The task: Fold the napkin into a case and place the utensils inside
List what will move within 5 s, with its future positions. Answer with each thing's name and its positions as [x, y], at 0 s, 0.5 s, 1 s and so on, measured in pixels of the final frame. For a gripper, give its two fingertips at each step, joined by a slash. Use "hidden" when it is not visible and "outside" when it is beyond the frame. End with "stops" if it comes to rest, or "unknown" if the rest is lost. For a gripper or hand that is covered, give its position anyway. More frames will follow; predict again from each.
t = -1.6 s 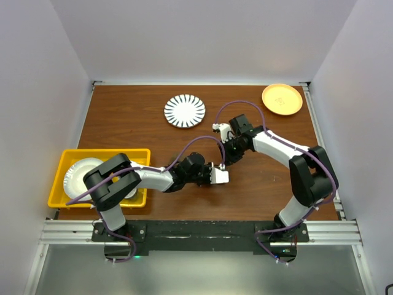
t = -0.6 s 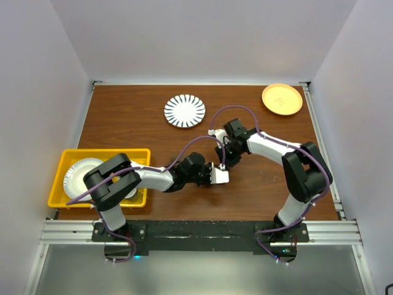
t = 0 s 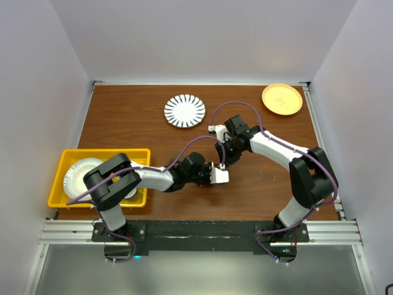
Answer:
robot's left gripper: [215, 174]/[215, 174] [215, 175]/[215, 175] [215, 175]/[215, 175] [215, 175]/[215, 175] [216, 174]/[216, 174] [216, 174]/[216, 174] [215, 174]/[215, 174] [212, 171]/[213, 173] [192, 165]/[192, 169] [190, 164]/[190, 164] [192, 155]/[193, 166]

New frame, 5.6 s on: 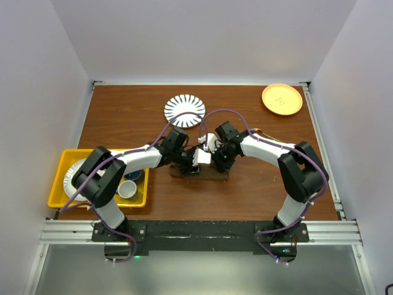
brown cloth napkin: [199, 171] [199, 170] [199, 170] [200, 169] [200, 169] [200, 168] [200, 168] [200, 169] [202, 169] [203, 163] [208, 150]
robot's left gripper: [200, 161]/[199, 172] [201, 160]/[200, 169] [201, 155]/[200, 163] [200, 161]/[200, 165] [199, 164]/[199, 164] [199, 164]/[199, 164] [200, 164]/[200, 164] [200, 164]/[200, 164] [200, 163]/[200, 163] [195, 143]/[197, 154] [163, 119]/[175, 132]
robot's right gripper: [220, 170]/[220, 170] [220, 170]/[220, 170] [221, 170]/[221, 170] [220, 170]/[220, 170] [219, 169]/[220, 167] [215, 156]/[220, 151] [208, 162]/[213, 156] [204, 165]/[208, 161] [204, 165]/[204, 165] [208, 161]/[208, 161] [216, 145]/[216, 145]

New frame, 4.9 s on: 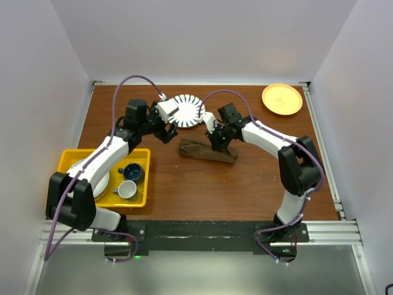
brown cloth napkin: [208, 151] [208, 147] [205, 159] [202, 167] [202, 167] [202, 168] [202, 169] [201, 171] [202, 170] stops
robot's left gripper: [167, 120]/[178, 133] [161, 118]/[173, 130] [159, 120]/[171, 132] [156, 127]/[169, 138] [160, 138]/[168, 148] [179, 155]/[181, 159] [182, 159]/[183, 162] [180, 168]/[181, 169] [180, 155]/[183, 159] [176, 160]/[177, 163] [177, 161]/[178, 163]
robot's right gripper: [214, 148]/[214, 148] [212, 144]/[212, 144] [210, 157]/[210, 157] [207, 172]/[207, 170] [203, 184]/[202, 172] [213, 162]/[218, 147] [225, 175]/[226, 167] [224, 181]/[225, 175] [221, 185]/[222, 174] [223, 175]/[226, 163] [221, 181]/[223, 171]

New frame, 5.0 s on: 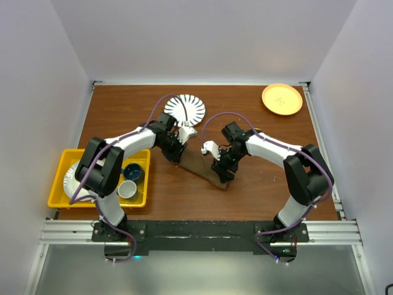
iridescent metal fork: [270, 136] [270, 136] [270, 136] [270, 137] [271, 137] [271, 139] [277, 122] [251, 120] [215, 133] [209, 131] [209, 134]
copper spoon: hidden [286, 147] [286, 147] [286, 147] [286, 147] [283, 153] [272, 168] [266, 175] stops
robot's left gripper: [178, 160]/[179, 162] [191, 146]/[194, 149] [196, 137]/[201, 143] [171, 90]/[185, 105] [170, 100]/[184, 113] [169, 102]/[183, 114] [168, 99]/[182, 112] [169, 84]/[181, 95] [195, 93]/[199, 99] [204, 100]/[206, 102] [206, 103]/[206, 103]
robot's right gripper: [221, 182]/[222, 171] [208, 197]/[209, 184] [215, 158]/[222, 144] [263, 127]/[273, 118] [262, 133]/[268, 126] [259, 132]/[261, 130] [263, 121]/[263, 121] [244, 88]/[244, 88] [209, 114]/[209, 114] [205, 111]/[205, 111] [203, 112]/[203, 113]

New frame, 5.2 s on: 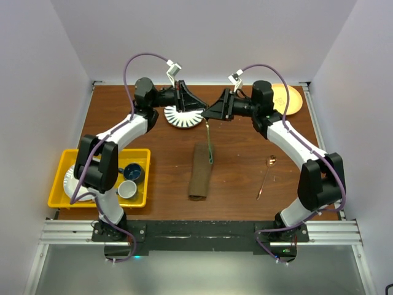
iridescent metal fork: [209, 135] [202, 143] [198, 146] [197, 151] [198, 154] [198, 157] [197, 159] [196, 161] stops
robot's left gripper: [207, 105]/[207, 105] [204, 120]/[204, 120] [200, 122]/[200, 122] [200, 128]/[200, 128] [200, 134]/[200, 134] [201, 139]/[201, 139] [200, 143]/[200, 143] [200, 146]/[200, 146] [199, 146]/[199, 146] [198, 150]/[198, 150] [197, 150]/[198, 151]
robot's right gripper: [202, 114]/[206, 115] [222, 124]/[228, 124] [224, 129]/[227, 129] [224, 130]/[227, 130] [224, 133]/[226, 133] [223, 134]/[226, 134] [223, 134]/[225, 134] [208, 145]/[209, 145] [204, 150]/[205, 150] stops

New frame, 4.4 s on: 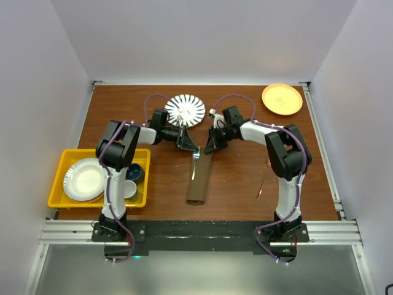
copper spoon: [266, 175] [266, 175] [266, 175] [266, 175] [266, 175] [266, 175] [258, 170] [241, 158] [222, 150] [206, 143] [207, 145]
robot's left gripper: [198, 149]/[198, 149] [197, 151]/[198, 151] [195, 143]/[198, 146] [189, 123]/[195, 130] [188, 121]/[193, 131] [186, 125]/[190, 133] [186, 126]/[189, 133] [184, 129]/[187, 133] [193, 138]/[196, 140] stops
robot's right gripper: [205, 152]/[205, 152] [205, 152]/[205, 152] [204, 148]/[204, 148] [218, 130]/[225, 129] [277, 151]/[291, 148] [273, 160]/[278, 158] [271, 161]/[271, 161] [251, 137]/[251, 137] [224, 123]/[224, 123] [215, 123]/[215, 123] [214, 127]/[214, 127]

